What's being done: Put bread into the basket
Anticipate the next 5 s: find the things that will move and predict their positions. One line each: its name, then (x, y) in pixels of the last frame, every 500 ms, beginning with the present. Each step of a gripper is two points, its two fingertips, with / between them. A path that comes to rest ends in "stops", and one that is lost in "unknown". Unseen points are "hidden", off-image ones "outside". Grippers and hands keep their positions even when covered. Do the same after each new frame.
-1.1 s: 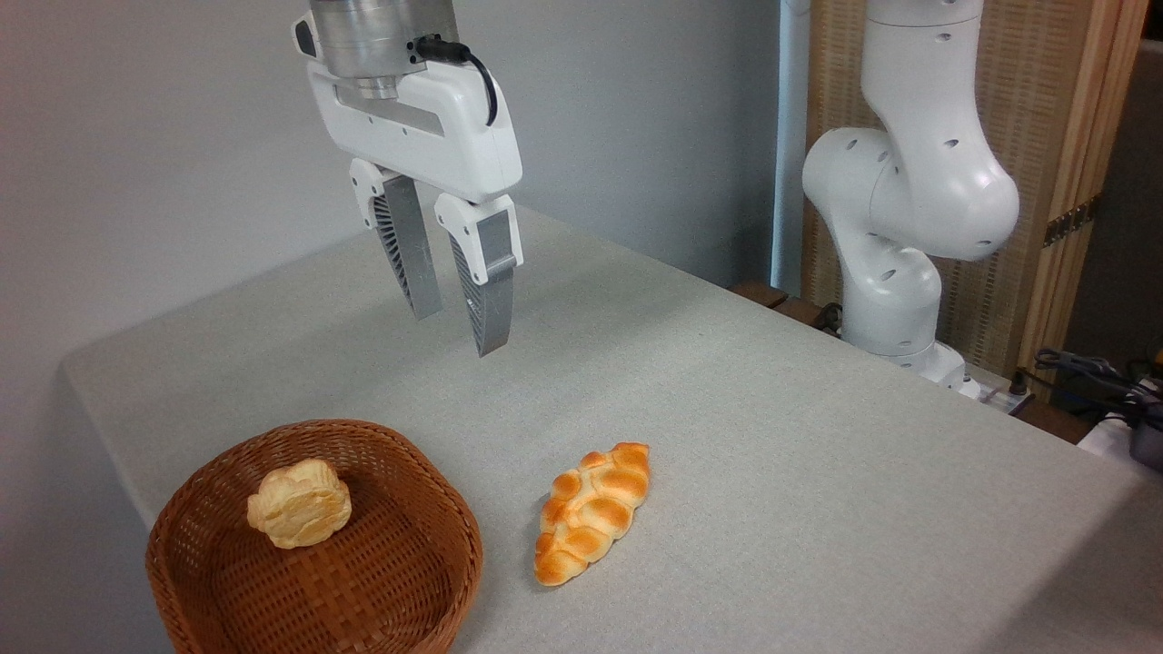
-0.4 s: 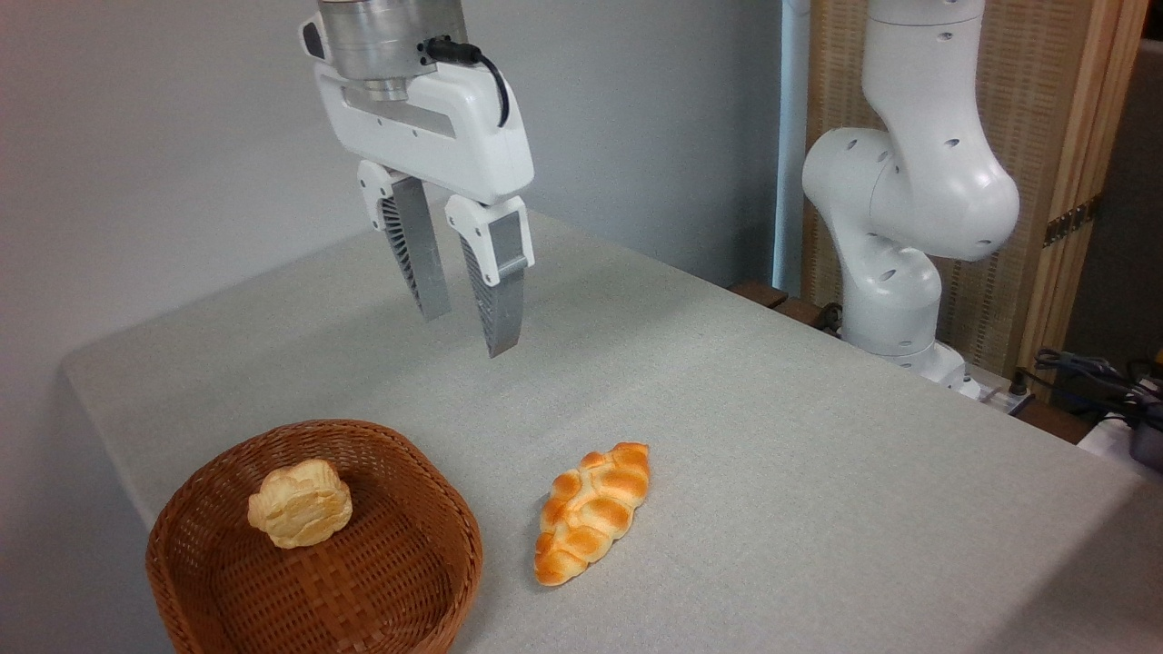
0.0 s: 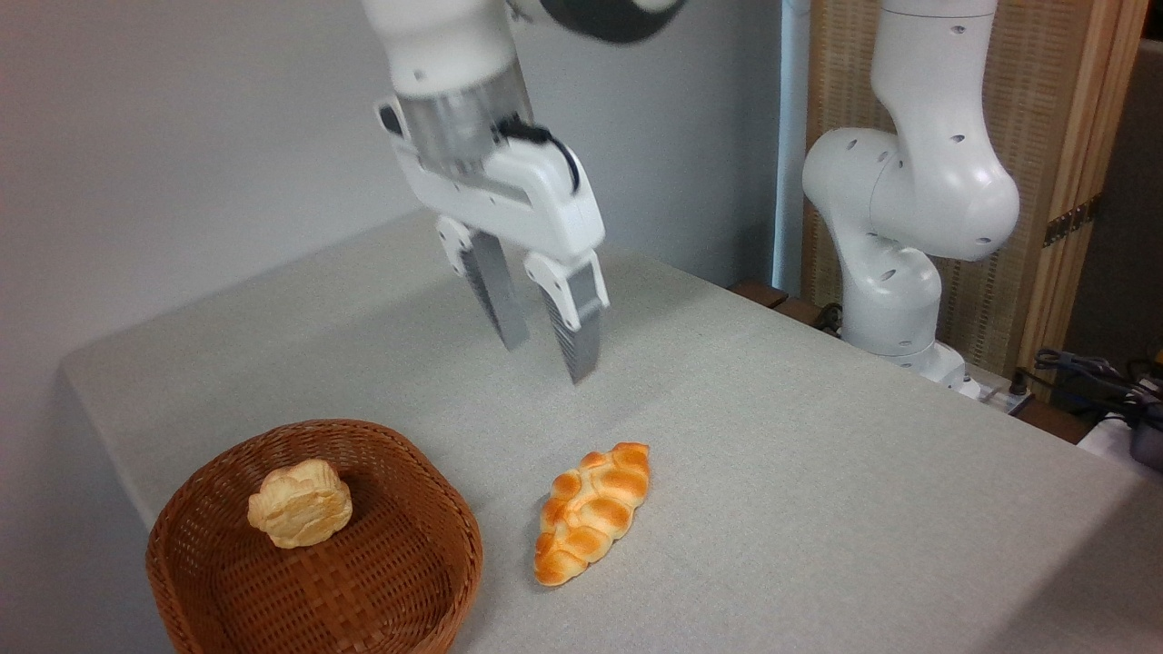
braided golden bread loaf: (592, 512) (592, 512) (590, 511) (586, 508) (590, 478) (533, 455) (386, 513) (347, 575) (360, 605) stops
white gripper with grey fingers: (516, 345)/(583, 380) (547, 432)/(627, 463) (552, 498)/(633, 526) (556, 502)/(624, 531) (566, 469)/(611, 493) (514, 446)/(547, 468) (373, 502)/(396, 529) (307, 518)/(337, 565) (346, 427)/(401, 480) (387, 359)/(454, 407) (406, 343)/(471, 390)

